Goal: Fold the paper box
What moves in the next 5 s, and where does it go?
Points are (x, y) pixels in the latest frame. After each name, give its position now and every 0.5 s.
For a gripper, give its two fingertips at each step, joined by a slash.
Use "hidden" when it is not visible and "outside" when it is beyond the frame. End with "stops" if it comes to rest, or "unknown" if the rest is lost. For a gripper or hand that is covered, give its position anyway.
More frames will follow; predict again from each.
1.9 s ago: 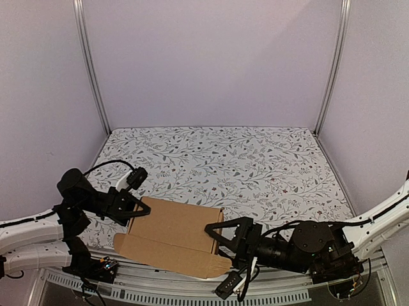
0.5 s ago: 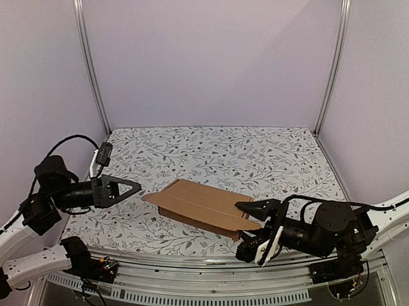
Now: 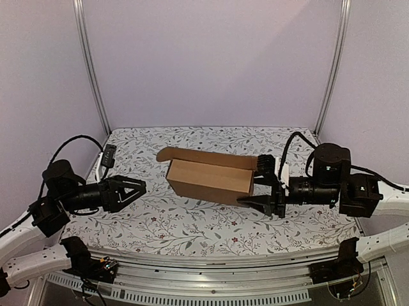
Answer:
brown cardboard box: (209, 177) (195, 184) (190, 182) (200, 191) (203, 204) (199, 208) stops
robot's left gripper: (146, 184)/(146, 190) (156, 181)/(153, 189) (162, 186)/(159, 196) (146, 173)/(148, 183) (155, 181)/(163, 187) (157, 187)/(166, 191) (162, 194)/(166, 196) (161, 191)/(165, 192) (164, 191)/(165, 192) (166, 189)/(166, 189) (168, 191)/(168, 191)
robot's right gripper: (238, 200)/(241, 180) (225, 200)/(225, 188) (220, 197)/(220, 188) (230, 207)/(230, 195) (229, 219)/(230, 204) (223, 222)/(224, 207) (222, 221)/(224, 206) (222, 222)/(224, 207) (219, 224)/(222, 209) stops

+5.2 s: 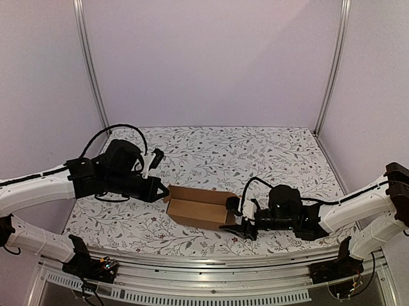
brown cardboard box: (201, 208) (199, 212) (197, 217) (197, 220) (198, 220) (200, 220) (202, 220) (204, 220) (206, 221) stops
robot's left gripper: (168, 194)/(169, 194) (169, 199)/(169, 199) (167, 201)/(168, 201) (167, 207)/(167, 207) (171, 205)/(171, 205) (171, 206)/(171, 206) (171, 209)/(172, 210) (174, 213)/(175, 213) (176, 212)/(177, 212) stops
robot's right gripper: (220, 227)/(224, 212) (219, 230)/(223, 217) (216, 231)/(221, 219) (216, 233)/(222, 221) (216, 233)/(222, 222) (217, 234)/(222, 222) (217, 233)/(224, 221) (226, 226)/(236, 212) (229, 228)/(244, 207) (243, 221)/(259, 199) (252, 219)/(260, 208)

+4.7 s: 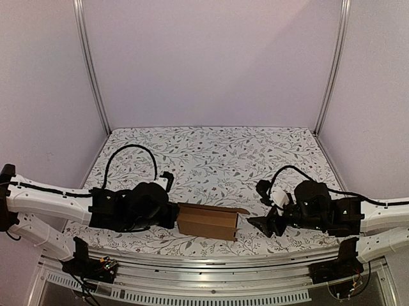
robot's right gripper: (248, 219)/(261, 201) (250, 217)/(257, 207) (246, 217)/(248, 213) (243, 215)/(243, 215) (238, 215)/(238, 215) (238, 216)/(238, 216) (237, 218)/(237, 218) (237, 218)/(237, 218) (233, 217)/(233, 217) (232, 213)/(232, 213) (233, 212)/(233, 212)

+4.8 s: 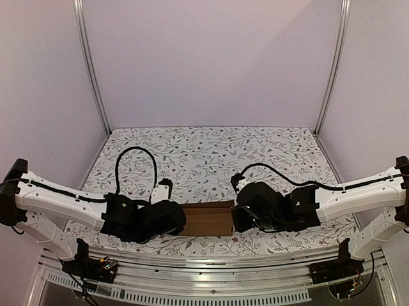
robot's left gripper: (174, 214)/(174, 214) (173, 216)/(173, 216) (172, 216)/(173, 216) (171, 215)/(171, 215) (169, 216)/(169, 216) (168, 216)/(169, 216) (168, 217)/(169, 217) (168, 217)/(169, 217) (169, 217)/(170, 217) (169, 217)/(170, 217) (163, 218)/(171, 219)
robot's right gripper: (232, 212)/(232, 212) (234, 213)/(234, 213) (232, 212)/(232, 212) (230, 210)/(230, 210) (227, 211)/(227, 211) (227, 213)/(227, 213) (225, 216)/(229, 215) (224, 212)/(233, 209) (215, 193)/(215, 193) (212, 208)/(212, 208) (211, 210)/(211, 210)

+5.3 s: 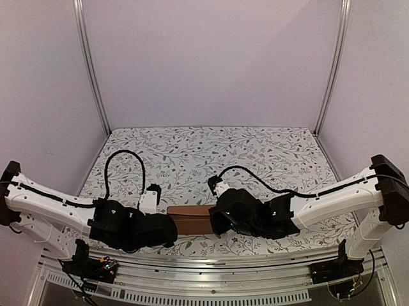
robot's left gripper: (157, 219)/(171, 221) (160, 205)/(162, 205) (172, 198)/(172, 198) (173, 211)/(173, 211) (166, 211)/(166, 211) (164, 218)/(165, 218) (163, 203)/(164, 203) (180, 211)/(180, 211) (180, 211)/(181, 211) (177, 210)/(178, 210) (174, 188)/(174, 188)
robot's right gripper: (211, 211)/(211, 211) (210, 211)/(210, 211) (210, 211)/(210, 211) (210, 212)/(210, 212) (214, 202)/(214, 202) (220, 205)/(220, 205) (222, 202)/(222, 202) (217, 202)/(217, 202) (213, 209)/(213, 209) (218, 211)/(218, 211) (213, 229)/(213, 229)

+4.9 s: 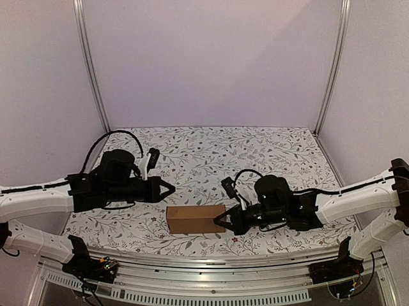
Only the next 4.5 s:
robot's left gripper: (174, 189)/(174, 189) (176, 199)/(176, 199) (179, 208)/(179, 208) (187, 214)/(187, 214) (186, 209)/(186, 209) (194, 207)/(194, 207) (197, 210)/(198, 210) (193, 210)/(193, 210) (173, 203)/(182, 204) (152, 184)/(179, 188)
robot's right gripper: (214, 222)/(214, 222) (216, 234)/(216, 234) (213, 210)/(213, 210) (212, 205)/(212, 205) (212, 216)/(212, 216) (202, 217)/(202, 217) (213, 216)/(213, 216) (235, 214)/(235, 214) (237, 204)/(244, 201) (243, 190)/(267, 178)

